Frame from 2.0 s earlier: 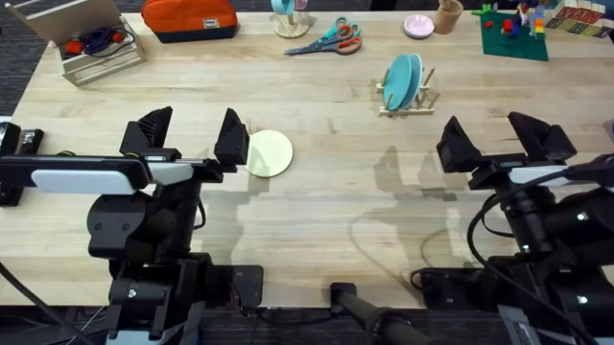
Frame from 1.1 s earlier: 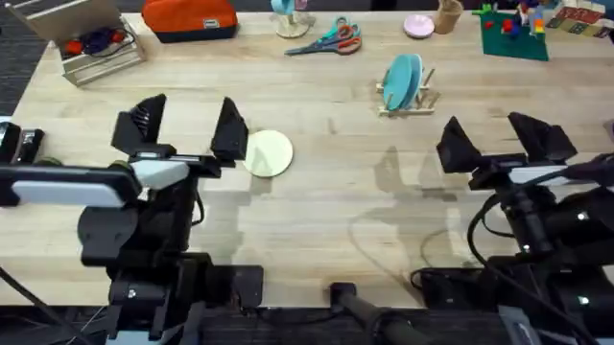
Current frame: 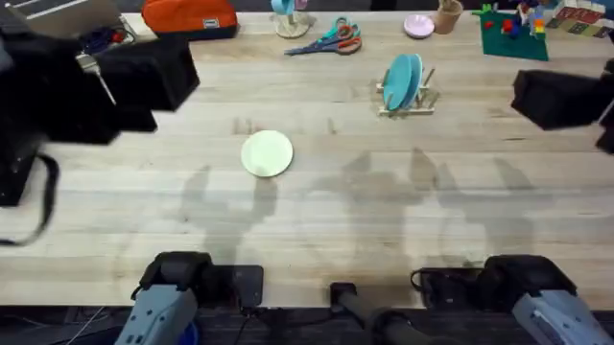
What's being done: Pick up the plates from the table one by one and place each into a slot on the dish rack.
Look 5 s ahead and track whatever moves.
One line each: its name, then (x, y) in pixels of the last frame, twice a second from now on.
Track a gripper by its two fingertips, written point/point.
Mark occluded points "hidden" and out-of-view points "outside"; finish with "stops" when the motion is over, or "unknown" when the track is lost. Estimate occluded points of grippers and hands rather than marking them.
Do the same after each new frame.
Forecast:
robot's left gripper: (78, 39)/(171, 41) (104, 20)/(187, 19) (122, 42)/(199, 40) (160, 47)/(161, 47) (168, 60)/(168, 60) (220, 106)/(220, 106) (230, 111)/(230, 111) (234, 115)/(234, 115) (246, 140)/(246, 140) (252, 151)/(252, 151) (254, 149)/(254, 149)
robot's right gripper: (528, 73)/(611, 64) (523, 67)/(602, 59) (515, 65)/(590, 57) stops

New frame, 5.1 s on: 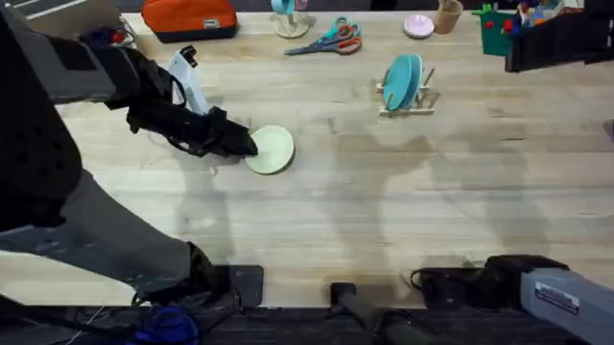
robot's left gripper: (254, 149)/(254, 149) (255, 147)/(255, 147) (251, 138)/(251, 138) (251, 124)/(251, 124) (255, 130)/(255, 130) (261, 141)/(261, 141) (266, 138)/(266, 138) stops
robot's right gripper: (515, 64)/(590, 56) (515, 64)/(590, 56) (515, 64)/(590, 56) (515, 64)/(590, 56) (515, 64)/(590, 56) (515, 64)/(590, 56) (515, 64)/(590, 56) (476, 59)/(531, 63) (404, 81)/(444, 96) (355, 102)/(393, 116) (320, 118)/(357, 127)

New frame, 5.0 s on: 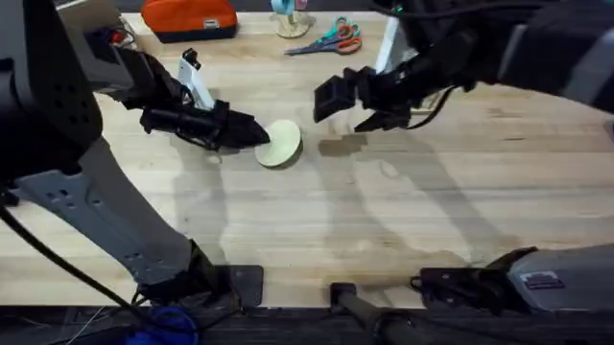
pale yellow plate: (277, 143) (277, 143) (277, 143) (277, 143) (277, 143) (276, 146) (296, 130) (331, 102) (366, 74) (412, 65) (460, 52)
robot's left gripper: (266, 137)/(266, 137) (266, 137)/(266, 137) (266, 137)/(266, 137) (266, 137)/(266, 137) (266, 136)/(266, 136) (266, 136)/(266, 136) (241, 131)/(241, 131) (214, 123)/(214, 123) (205, 126)/(205, 126) (177, 131)/(219, 127) (173, 133)/(220, 128)
robot's right gripper: (320, 118)/(357, 127) (291, 127)/(327, 135) (273, 132)/(308, 140) (273, 131)/(303, 141) (284, 141)/(287, 142) (283, 144)/(285, 145) (294, 148)/(295, 148) (329, 119)/(329, 119) (377, 75)/(377, 75) (407, 69)/(407, 69) (469, 55)/(469, 55)

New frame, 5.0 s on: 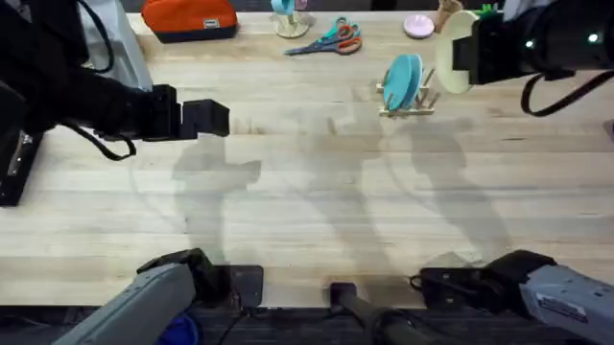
pale yellow plate: (460, 52) (487, 54) (486, 41) (478, 44) (466, 53) (454, 55) (447, 52) (436, 63) (434, 64) (428, 72) (424, 77)
robot's right gripper: (469, 55)/(469, 55) (497, 58)/(497, 58) (493, 42)/(493, 42) (493, 41)/(493, 41) (473, 53)/(473, 53) (462, 52)/(462, 52) (453, 50)/(453, 50) (445, 56)/(445, 56) (441, 57)/(441, 57) (433, 65)/(433, 65) (431, 66)/(433, 66)

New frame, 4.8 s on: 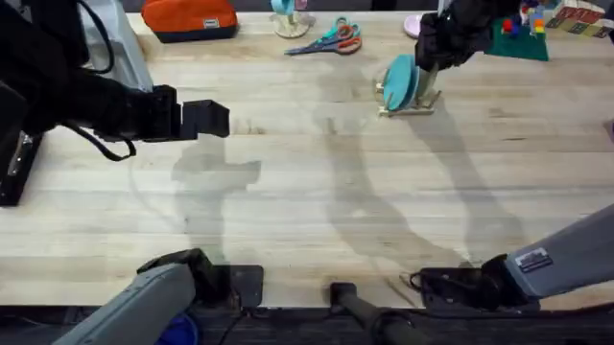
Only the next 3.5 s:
robot's right gripper: (432, 66)/(433, 66) (430, 69)/(435, 68) (431, 71)/(436, 70) (429, 65)/(446, 63) (443, 44)/(489, 38) (473, 42)/(552, 31) (531, 60)/outside (562, 129)/outside

